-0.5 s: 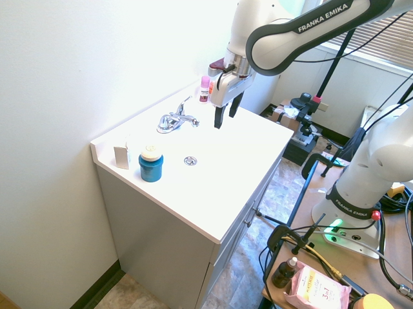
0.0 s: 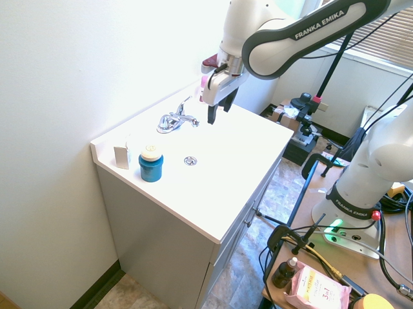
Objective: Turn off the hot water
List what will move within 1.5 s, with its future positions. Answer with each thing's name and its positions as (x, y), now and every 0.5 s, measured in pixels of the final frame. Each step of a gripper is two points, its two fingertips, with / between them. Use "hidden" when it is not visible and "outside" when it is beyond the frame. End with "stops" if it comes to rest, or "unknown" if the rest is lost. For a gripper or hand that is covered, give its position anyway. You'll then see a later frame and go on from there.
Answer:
black two-finger robot gripper: (211, 124)/(226, 111) (182, 113)/(198, 99) (173, 117)/(191, 102) (167, 123)/(185, 109)

